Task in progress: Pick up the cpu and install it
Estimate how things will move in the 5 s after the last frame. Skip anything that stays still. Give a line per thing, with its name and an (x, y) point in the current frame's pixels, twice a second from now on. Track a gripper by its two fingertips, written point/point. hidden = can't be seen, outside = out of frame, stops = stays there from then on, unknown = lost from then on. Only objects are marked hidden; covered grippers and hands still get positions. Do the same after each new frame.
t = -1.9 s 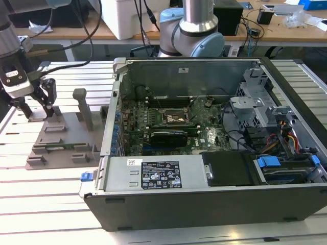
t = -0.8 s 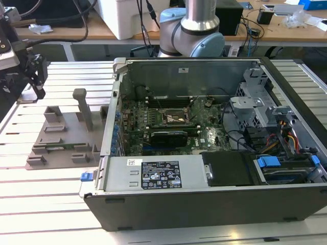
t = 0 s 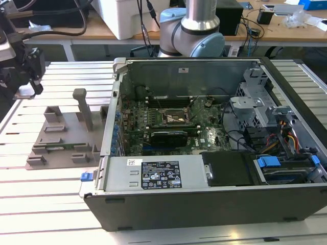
silver square CPU: (25, 92) (24, 89) (22, 86) (20, 83) (18, 79) (14, 73) (10, 66) (15, 66) (23, 65) (33, 65) (44, 65)
gripper: (37, 93)/(17, 94) (36, 91)/(16, 93) (35, 87)/(14, 89) (33, 84)/(12, 86) (31, 80)/(9, 81) (27, 72)/(5, 73) (24, 67)/(2, 69) (30, 67)/(8, 68) (36, 67)/(14, 68) (45, 67)/(23, 68) (54, 67)/(32, 68)

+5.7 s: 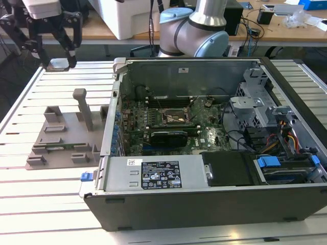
silver square CPU: (58, 65) (75, 65) (89, 66) (104, 68) (120, 70) (132, 73) (143, 77) (155, 80) (167, 83) (173, 86) (177, 89)
gripper: (69, 67)/(47, 68) (86, 67)/(65, 68) (102, 68)/(81, 69) (115, 70)/(95, 70) (129, 72)/(109, 73) (143, 74)/(123, 75) (157, 77)/(139, 77) (168, 80)/(150, 81) (179, 85)/(162, 86) (181, 88)/(165, 88) (185, 92)/(169, 93)

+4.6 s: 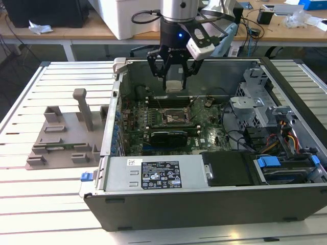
silver square CPU: (174, 86) (177, 90) (180, 93) (181, 95) stops
gripper: (182, 88)/(165, 89) (186, 92)/(170, 93) (187, 95)/(172, 96) (188, 97)/(172, 97) (188, 97)/(172, 97) (188, 97)/(172, 97) (188, 97)/(172, 97) stops

